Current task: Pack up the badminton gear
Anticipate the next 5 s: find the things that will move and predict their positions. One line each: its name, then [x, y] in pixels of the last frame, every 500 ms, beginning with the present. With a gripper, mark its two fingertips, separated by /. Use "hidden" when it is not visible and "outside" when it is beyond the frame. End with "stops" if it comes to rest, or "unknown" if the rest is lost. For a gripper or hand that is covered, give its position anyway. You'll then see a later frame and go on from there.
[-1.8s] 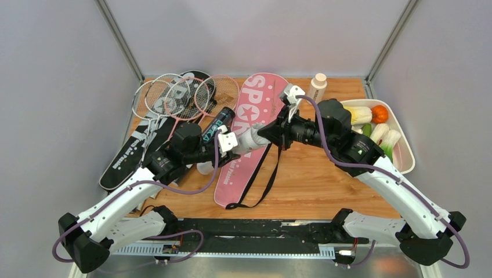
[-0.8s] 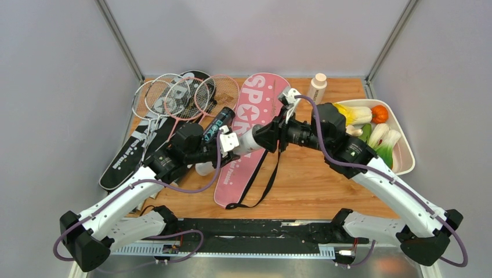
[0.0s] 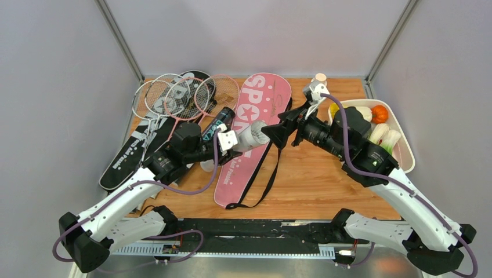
white shuttlecock tube: [232, 147] [231, 148] [230, 150] [228, 150] [217, 148] [207, 149] [201, 151] stops
robot's left gripper: [239, 144]/[242, 153] [239, 147]/[242, 157] [238, 149]/[241, 158] [237, 143]/[240, 152] [231, 136]/[236, 145] [221, 134]/[227, 143] [218, 135]/[225, 143] stops
robot's right gripper: [262, 129]/[278, 116] [250, 136]/[263, 124] [249, 139]/[262, 127] [251, 133]/[266, 120] [266, 110]/[284, 100] [282, 75]/[299, 80] [270, 77]/[282, 82] [263, 83]/[272, 87] [263, 86]/[267, 88] [269, 90]/[269, 90] [280, 94]/[280, 94]

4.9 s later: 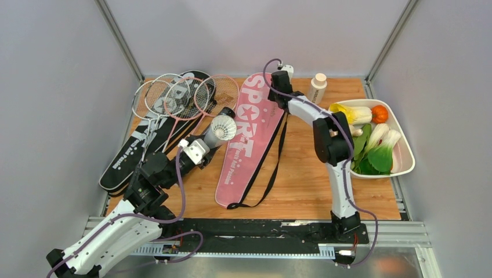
white shuttlecock tube: [197, 151] [201, 154] [214, 152] [221, 151] [225, 151] [227, 150] stops
clear plastic tube lid: [269, 98] [286, 94] [272, 105] [257, 121] [251, 132] stops
robot's left gripper: [215, 134]/[223, 142] [219, 139]/[225, 147] [226, 142]/[232, 151] [230, 145]/[234, 154] [230, 146]/[234, 155] [231, 146]/[235, 155] stops
robot's right gripper: [274, 94]/[274, 94] [291, 91]/[291, 91] [284, 100]/[284, 100] [255, 118]/[255, 118] [254, 124]/[254, 124] [259, 125]/[259, 125] [256, 129]/[256, 129] [260, 127]/[260, 127] [258, 127]/[260, 126] [257, 130]/[267, 124] [252, 136]/[262, 128]

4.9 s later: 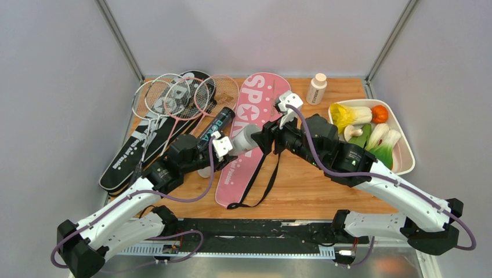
white shuttlecock tube: [229, 150] [229, 151] [230, 154] [232, 150] [241, 146] [242, 144] [240, 146] [255, 139] [304, 126] [318, 150] [325, 151]
clear plastic tube lid: [253, 134] [252, 137] [252, 140] [253, 132] [249, 112] [242, 102] [239, 101] [256, 91] [307, 74] hidden hidden
robot's left gripper: [234, 148]/[238, 157] [234, 150]/[238, 159] [236, 152]/[239, 161] [237, 149]/[240, 158] [246, 142]/[250, 150] [248, 139]/[252, 147] [243, 138]/[251, 149] [239, 138]/[248, 150] [224, 138]/[236, 150] [198, 139]/[215, 147] [194, 147]/[209, 154]
robot's right gripper: [252, 136]/[264, 127] [250, 138]/[258, 130] [244, 141]/[252, 133] [245, 134]/[253, 128] [260, 122]/[278, 110] [235, 133]/[253, 120] [228, 133]/[241, 124] [245, 119]/[259, 113] [300, 103]/[317, 102] [307, 121]/[321, 120] [306, 119]/[326, 119]

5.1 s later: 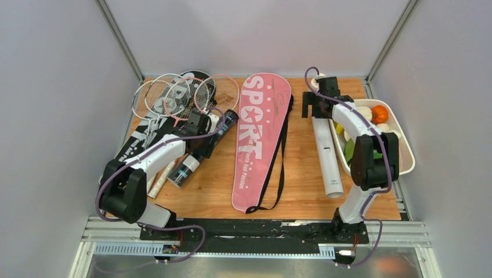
pink badminton racket: [193, 134] [193, 134] [194, 134] [198, 124] [204, 107] [211, 95] [223, 106] [235, 116] [248, 125] [275, 126] [296, 141]
robot's left gripper: [196, 147]/[210, 154] [190, 129]/[204, 133] [189, 137]/[198, 139] [195, 136]/[195, 136] [192, 113]/[192, 113] [213, 108]/[213, 108] [239, 132]/[239, 132] [244, 136]/[244, 136] [245, 137]/[246, 137] [240, 139]/[248, 141] [242, 145]/[251, 149]
robot's right gripper: [306, 115]/[326, 115] [293, 113]/[315, 112] [288, 112]/[309, 110] [284, 114]/[304, 112] [276, 120]/[293, 121] [257, 116]/[266, 118] [244, 108]/[252, 111] [243, 107]/[247, 108] [244, 105]/[244, 105] [265, 107]/[265, 107] [292, 123]/[292, 123]

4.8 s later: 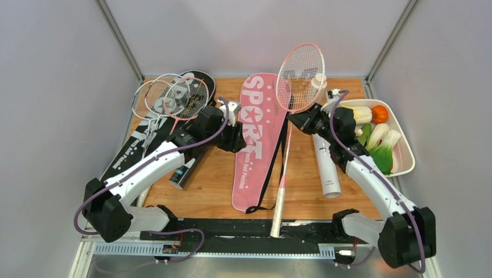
pink racket cover: [260, 138] [260, 138] [260, 138] [259, 136] [258, 134] [258, 132] [255, 134] [252, 136] [249, 136] [244, 134] [242, 133]
pink badminton racket: [291, 135] [306, 153] [309, 161] [305, 170] [301, 179] [298, 188] [291, 192] [284, 196] [269, 183] [259, 179] [258, 178]
robot's left gripper: [238, 142]/[246, 145] [257, 164]/[265, 169] [261, 172]/[270, 178] [261, 176]/[268, 180] [261, 173]/[261, 173] [259, 163]/[259, 163] [255, 166]/[255, 166] [254, 170]/[254, 170] [253, 172]/[253, 172] [244, 173]/[254, 177] [241, 173]/[243, 174]
robot's right gripper: [288, 117]/[288, 117] [302, 135]/[303, 135] [307, 142]/[307, 142] [306, 146]/[307, 147] [304, 149]/[305, 149] [294, 165]/[294, 165] [286, 165]/[286, 165] [276, 167]/[276, 168] [263, 153]/[264, 154] [254, 151]/[254, 151] [252, 150]/[252, 150]

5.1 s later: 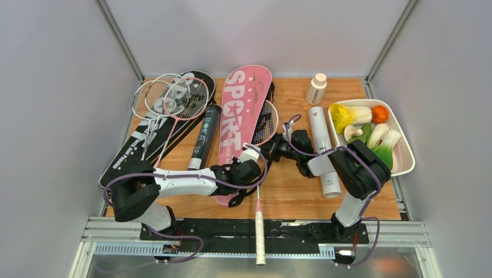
pink badminton racket: [258, 178] [250, 164] [245, 148] [250, 150] [253, 153] [253, 154] [250, 150] [245, 144] [244, 142] [240, 139] [238, 138]
robot's left gripper: [242, 173]/[242, 173] [239, 178]/[239, 178] [239, 182]/[239, 182] [241, 182]/[241, 182] [243, 181]/[243, 181] [244, 181]/[244, 181] [244, 183]/[244, 183] [238, 184]/[238, 184] [237, 182]/[237, 182] [234, 179]/[234, 179] [236, 177]/[236, 177]
robot's right gripper: [252, 150]/[252, 150] [244, 134]/[244, 134] [242, 124]/[243, 124] [247, 134]/[255, 140] [252, 177]/[261, 178] [253, 186]/[261, 187] [250, 180]/[252, 181] [241, 171]/[243, 172] [239, 169]/[240, 170] [241, 160]/[243, 162] [236, 164]/[238, 165]

